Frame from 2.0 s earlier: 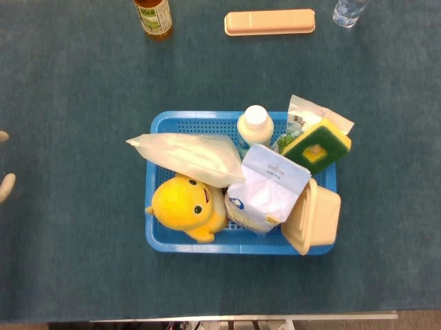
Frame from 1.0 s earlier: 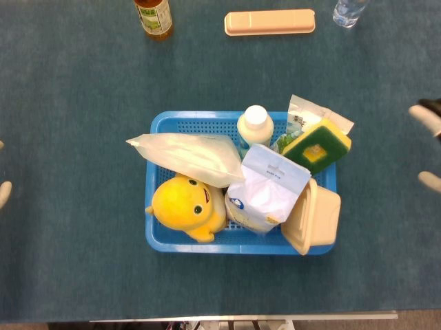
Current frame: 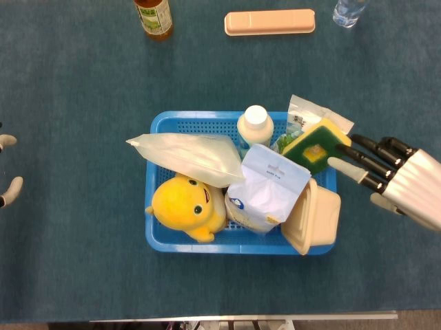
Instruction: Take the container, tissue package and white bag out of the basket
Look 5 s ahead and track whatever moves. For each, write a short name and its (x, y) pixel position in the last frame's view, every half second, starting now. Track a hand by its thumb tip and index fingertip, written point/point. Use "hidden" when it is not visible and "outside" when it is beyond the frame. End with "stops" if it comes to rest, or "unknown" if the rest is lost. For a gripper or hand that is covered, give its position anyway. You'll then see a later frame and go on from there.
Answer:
beige lidded container: (310, 216) (310, 216) (310, 216) (310, 216) (310, 216) (311, 217) (312, 216) (314, 211) (323, 200) (332, 191) (333, 191)
yellow and green sponge: (316, 148) (316, 148) (316, 148) (316, 148) (316, 148) (316, 148) (315, 148) (319, 144) (332, 129) (341, 119) (343, 117)
left robot hand: (19, 179)/(14, 140) (19, 179)/(14, 140) (23, 178)/(18, 139) (27, 176)/(23, 137) (27, 175)/(24, 137) (26, 176)/(22, 138) (25, 177)/(21, 139) (26, 177)/(22, 139) (27, 177)/(24, 138) stops
right robot hand: (373, 197)/(331, 161) (366, 196)/(325, 162) (360, 201)/(319, 170) (353, 210)/(311, 182) (348, 216)/(304, 190) (343, 217)/(300, 191) (341, 216)/(312, 194) (343, 213)/(323, 194) (355, 206)/(336, 186) (367, 201)/(349, 180) (369, 202)/(350, 180)

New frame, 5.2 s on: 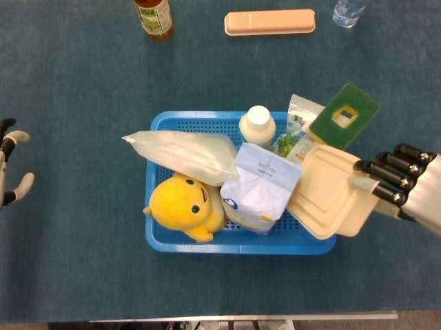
beige lidded container: (333, 191) (329, 196) (324, 192) (351, 175) (391, 173) (429, 193) (430, 192) (397, 165) (394, 152) stops
lavender tissue package: (259, 189) (258, 189) (249, 185) (267, 189) stops
yellow and green sponge: (343, 118) (342, 122) (325, 140) (320, 142) (333, 150) (362, 171) (365, 182) (364, 196) stops
left robot hand: (30, 175)/(27, 138) (29, 176)/(25, 138) (29, 175)/(25, 138) (30, 175)/(26, 138) (31, 176)/(28, 138) (34, 175)/(30, 138) (34, 175)/(30, 138) (31, 177)/(27, 139) (28, 179)/(24, 141) (26, 180)/(21, 142) (24, 180)/(19, 143)
right robot hand: (368, 202)/(349, 181) (365, 212)/(345, 183) (362, 212)/(344, 182) (387, 198)/(369, 169) (431, 194)/(417, 156) outside outside outside (390, 183)/(356, 124) (351, 184)/(318, 128) (329, 182)/(299, 124)

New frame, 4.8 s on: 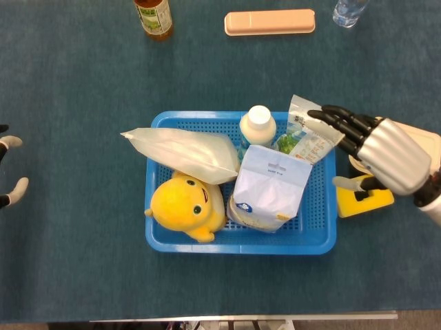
beige lidded container: (394, 152) (394, 152) (394, 152) (394, 152) (394, 152) (394, 152) (394, 152) (394, 152) (394, 152) (395, 151) (399, 135)
lavender tissue package: (268, 190) (268, 190) (268, 190) (272, 191) (272, 186) (273, 178) (295, 157) (341, 128) (403, 152) (428, 179) (391, 234)
yellow and green sponge: (364, 196) (364, 196) (364, 196) (364, 196) (364, 196) (364, 196) (364, 196) (364, 196) (364, 196) (364, 195) (361, 184)
left robot hand: (25, 180)/(19, 143) (24, 181)/(18, 144) (23, 182)/(18, 144) (22, 182)/(17, 145) (22, 183)/(17, 146) (23, 183)/(18, 146) (25, 182)/(20, 146) (27, 181)/(23, 145) (32, 180)/(28, 145) (34, 179)/(30, 143) (40, 175)/(36, 135)
right robot hand: (335, 181)/(306, 122) (316, 185)/(286, 127) (305, 188)/(279, 141) (303, 190)/(287, 154) (302, 182)/(292, 148) (303, 174)/(297, 144) (327, 164)/(326, 135) (369, 153)/(373, 122) outside outside outside

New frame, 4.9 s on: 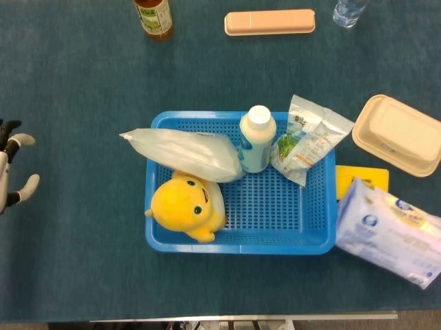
white translucent bag: (187, 153) (187, 153) (187, 153) (187, 153) (187, 153) (188, 152) (188, 151) (189, 149) (189, 150) (188, 148) (175, 134)
left robot hand: (36, 177)/(32, 141) (66, 159)/(62, 100) (96, 167)/(105, 102) (131, 169)/(151, 108) (161, 179)/(189, 122) (179, 176)/(210, 125) (179, 164)/(203, 127) (182, 157)/(197, 138) (180, 156)/(192, 143) (174, 153)/(187, 139) (148, 136)/(160, 117)

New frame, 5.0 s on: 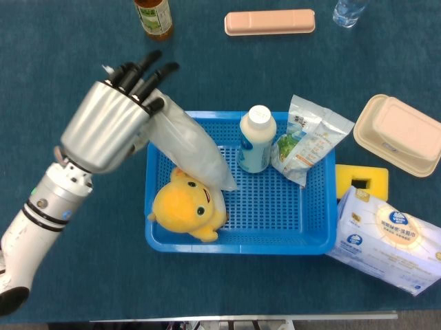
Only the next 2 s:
white translucent bag: (174, 133) (127, 101) (90, 117) (86, 103) (84, 97)
left robot hand: (147, 135)/(158, 115) (98, 98)/(103, 77) (61, 112)/(66, 89) (51, 121)/(47, 56) (29, 148)/(20, 88)

